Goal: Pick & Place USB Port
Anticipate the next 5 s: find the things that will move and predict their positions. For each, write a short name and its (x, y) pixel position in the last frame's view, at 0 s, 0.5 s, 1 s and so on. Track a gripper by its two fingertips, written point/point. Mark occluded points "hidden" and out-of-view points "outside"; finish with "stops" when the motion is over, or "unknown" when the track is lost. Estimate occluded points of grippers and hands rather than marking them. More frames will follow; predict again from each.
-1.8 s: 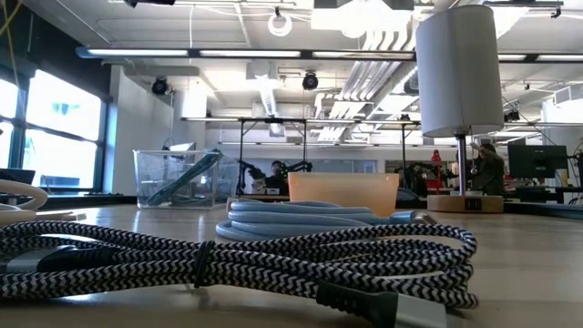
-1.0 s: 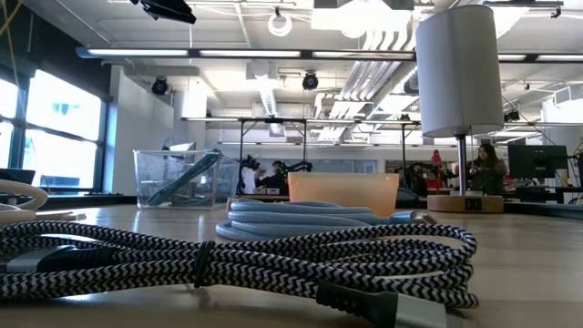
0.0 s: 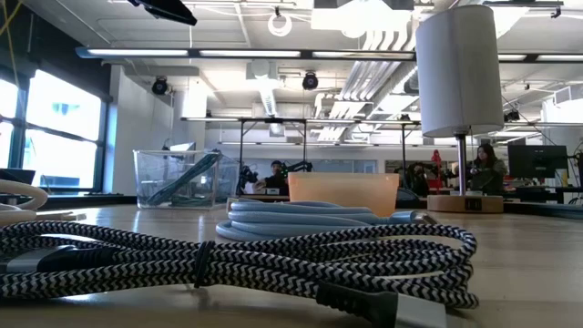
red coiled cable: hidden hidden hidden hidden hidden (364, 15) (344, 7) (333, 3) (326, 4) (319, 5) (317, 7)
robot's left gripper: (195, 22)/(190, 16) (195, 22)/(190, 16) (197, 22)/(192, 16) (209, 28)/(204, 21) outside outside outside outside outside outside outside
robot's right gripper: outside outside outside (529, 164)/(529, 164) (407, 82)/(407, 82) outside outside outside outside outside outside

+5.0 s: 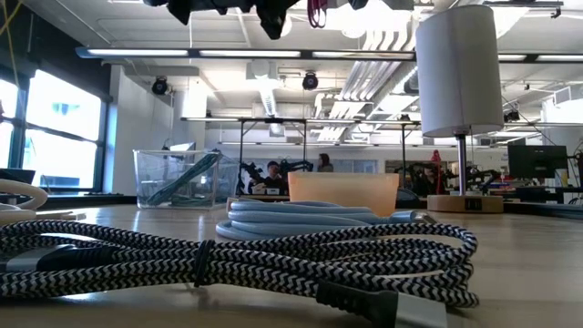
red coiled cable: (317, 7) (316, 9) (317, 12) (298, 21) (229, 49) (192, 95) (187, 133) (177, 162) (159, 192) stops
robot's left gripper: outside outside outside (309, 8)/(309, 7) (222, 63)/(222, 63) (193, 107)/(192, 107) (186, 134)/(183, 135) (196, 131)/(187, 134) (171, 103)/(154, 106) (93, 56)/(70, 43) (25, 74)/outside

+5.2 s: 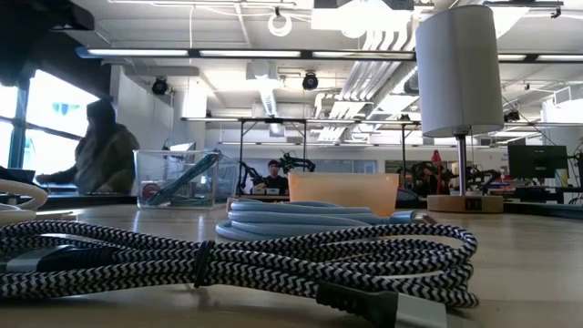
white coiled cable: (20, 206) (20, 206) (18, 207) (17, 202) (22, 179) hidden (251, 5) (271, 8) (279, 10) (281, 11) (284, 14)
robot's left gripper: (4, 85)/outside (13, 101)/outside outside outside (28, 167)/(16, 166) outside outside outside outside outside outside

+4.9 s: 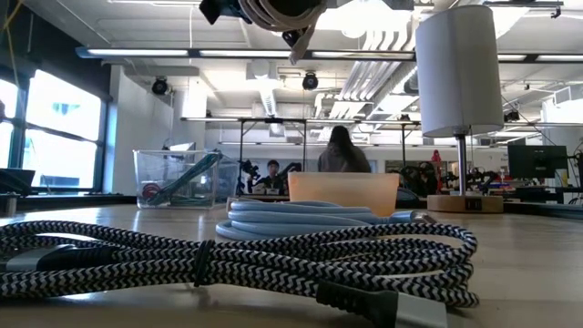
white coiled cable: (284, 14) (284, 15) (307, 24) (325, 65) (328, 115) (329, 130) (335, 133) (348, 169) (342, 190) stops
robot's left gripper: outside (320, 4)/outside (316, 28)/(307, 12) (232, 70)/(230, 70) (226, 45)/(222, 43) (221, 47)/(215, 45) (216, 50)/(210, 49) (213, 52)/(206, 51) (198, 47)/(184, 42) (216, 87)/(201, 83) (235, 132)/(223, 116)
robot's right gripper: outside outside outside (352, 22)/(352, 22) (338, 90)/(338, 90) (333, 83)/(333, 83) (344, 101)/(344, 101) (346, 120)/(350, 118) (330, 76)/(340, 76) outside/(356, 10) outside

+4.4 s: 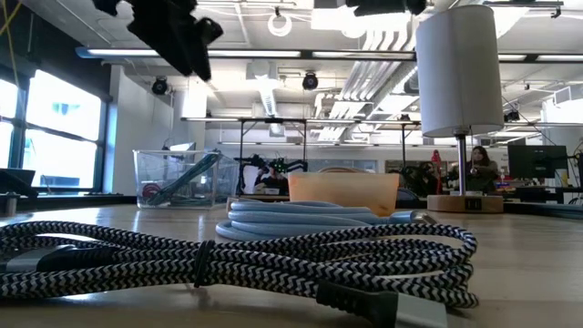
light blue coiled cable: (315, 223) (323, 222) (331, 220) (339, 219) (299, 210) (310, 64) (318, 30) (322, 34) (319, 41) (317, 48) (324, 56)
robot's left gripper: (207, 77)/(190, 73) (233, 126)/(221, 113) (255, 166)/(253, 154) (261, 231)/(262, 224) (257, 215)/(257, 214) (280, 51)/(281, 49) (277, 43)/(278, 42) (285, 28)/(286, 28) (288, 29)/(288, 30) (293, 39)/(293, 40) (282, 9)/(280, 10)
robot's right gripper: (344, 8)/(352, 18) outside outside outside outside outside outside outside outside/(335, 11) (310, 7)/(315, 31) (312, 19)/(314, 25)

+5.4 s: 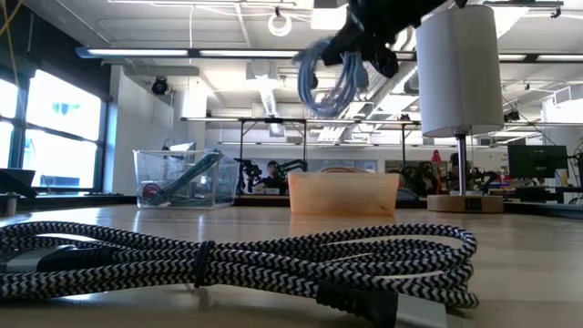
light blue coiled cable: (331, 78) (334, 96) (338, 113) (340, 144) (338, 152) (335, 167) (332, 180) stops
robot's left gripper: outside outside outside outside (186, 13)/(177, 6) (185, 35)/(174, 29) (163, 83)/(142, 66) (142, 79)/(112, 50) (110, 25)/outside (110, 146)/(31, 136) (125, 182)/outside
robot's right gripper: (319, 53)/(321, 57) (322, 98)/(324, 100) (330, 113)/(333, 113) (330, 145)/(332, 143) (324, 139)/(334, 134) (326, 89)/(339, 91) outside/(354, 8) outside outside outside outside

